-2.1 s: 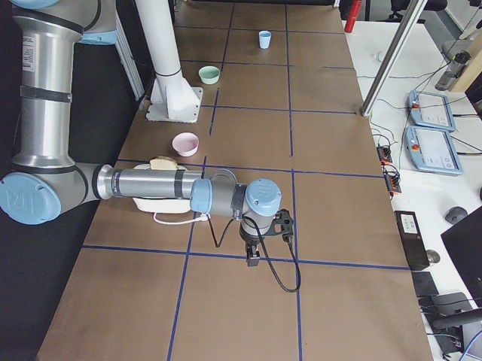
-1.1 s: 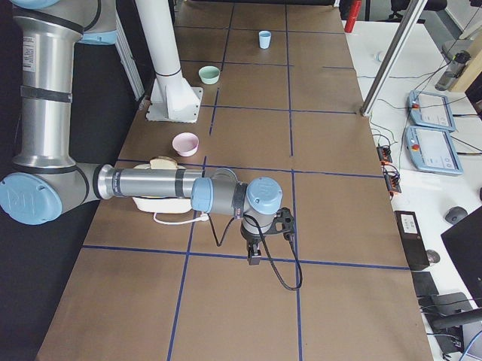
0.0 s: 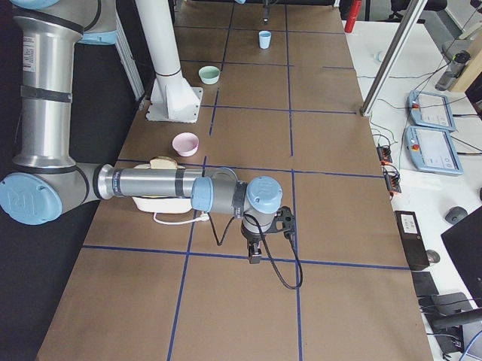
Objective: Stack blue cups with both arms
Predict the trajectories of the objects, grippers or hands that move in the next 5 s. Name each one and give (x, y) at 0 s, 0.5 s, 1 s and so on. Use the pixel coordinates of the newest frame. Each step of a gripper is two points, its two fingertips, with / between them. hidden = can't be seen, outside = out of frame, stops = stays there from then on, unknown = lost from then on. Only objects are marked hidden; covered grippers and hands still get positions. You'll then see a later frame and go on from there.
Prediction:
light blue cup: (264, 40) (264, 40) (264, 40) (264, 40) (266, 43) (278, 51) (272, 77) (268, 89) (264, 101) stops
robot's left gripper: (265, 21)/(264, 26) (263, 27)/(263, 33) (262, 34)/(261, 40) (261, 39)/(261, 40) (263, 41)/(263, 42) (276, 52)/(276, 52) (269, 77)/(269, 77) (263, 96)/(263, 97) (262, 98)/(262, 99) (260, 91)/(263, 99) (265, 66)/(266, 74)

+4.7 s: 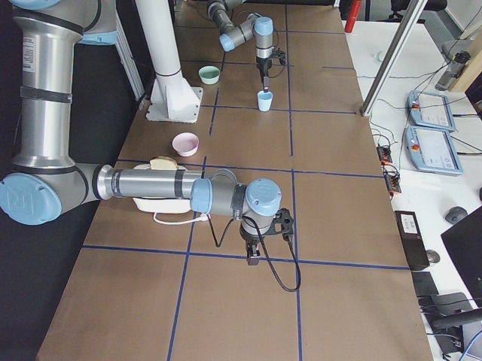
light blue cup: hidden hidden hidden hidden (249, 200) (249, 200) (249, 200) (249, 200) (258, 184) (269, 166) (270, 135)
robot's left gripper: (262, 84)/(264, 93) (268, 55)/(268, 63) (280, 21)/(275, 28) outside/(272, 3) outside stops
robot's right gripper: (247, 232)/(250, 259) (248, 232)/(251, 258) (254, 228)/(259, 254) (258, 222)/(263, 247) (265, 200)/(267, 223) (258, 192)/(259, 213) (249, 199)/(251, 219) (249, 202)/(251, 219) (252, 205)/(252, 206) (266, 179)/(266, 180) (275, 129)/(275, 129)

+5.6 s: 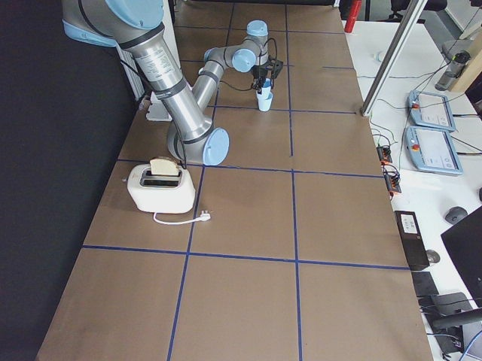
robot's right gripper: (260, 94)/(260, 94) (256, 92)/(256, 92) (260, 94)/(260, 94) (261, 94)/(261, 94) (265, 88)/(260, 97) (283, 104)/(280, 117) (295, 149)/(299, 167) (275, 203)/(282, 227) (250, 221)/(253, 247) stops

